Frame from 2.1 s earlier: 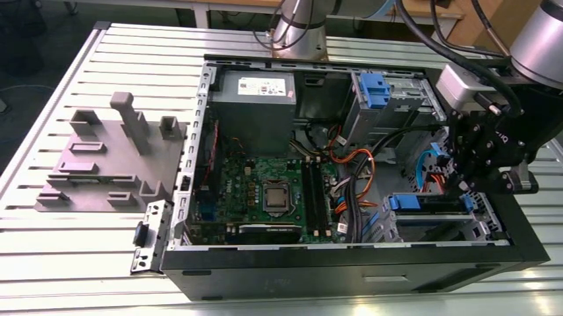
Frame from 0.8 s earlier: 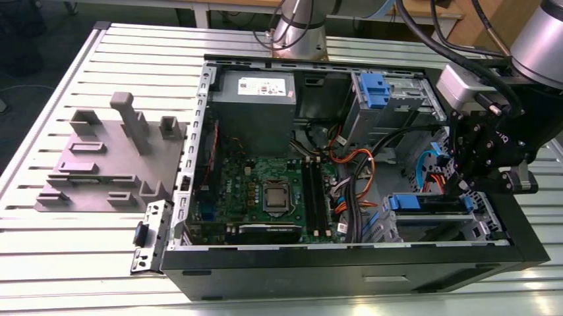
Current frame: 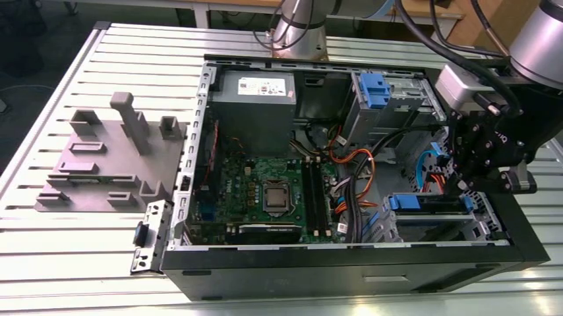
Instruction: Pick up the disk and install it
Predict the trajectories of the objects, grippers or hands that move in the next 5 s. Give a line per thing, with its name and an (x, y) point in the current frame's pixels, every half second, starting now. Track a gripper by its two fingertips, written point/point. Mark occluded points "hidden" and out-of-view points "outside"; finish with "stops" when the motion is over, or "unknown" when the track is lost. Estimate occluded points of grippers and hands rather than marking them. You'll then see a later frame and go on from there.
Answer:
gripper: (451, 192)/(451, 192) (447, 192)/(447, 192) (444, 192)/(444, 192) (443, 192)/(444, 192) (444, 192)/(444, 192) (447, 189)/(447, 189) (451, 184)/(452, 185) (454, 181)/(455, 181) (452, 174)/(452, 174) (451, 170)/(451, 170) (452, 166)/(452, 167)

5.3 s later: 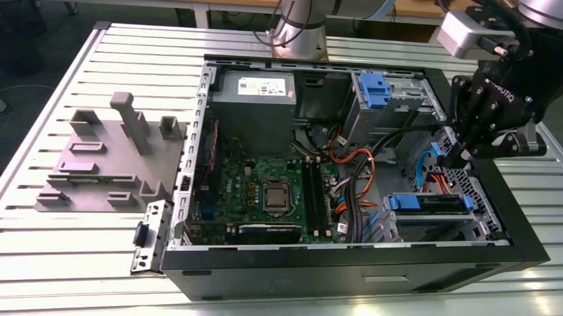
gripper: (453, 164)/(453, 164) (452, 159)/(452, 159) (448, 152)/(448, 153) (447, 155)/(449, 159) (446, 158)/(449, 163) (442, 157)/(448, 165) (440, 159)/(445, 167) (438, 162)/(443, 170) (439, 165)/(441, 168) (439, 166)/(441, 169) (438, 173)/(440, 177)

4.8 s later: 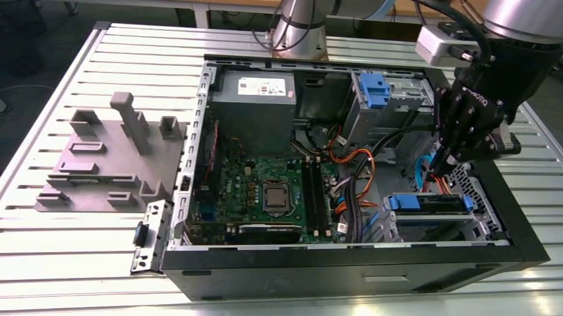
gripper: (439, 170)/(441, 173) (435, 177)/(438, 180) (436, 180)/(438, 184) (437, 179)/(439, 183) (436, 182)/(438, 186) (435, 184)/(437, 188) (436, 187)/(438, 191) (437, 190)/(439, 194) stops

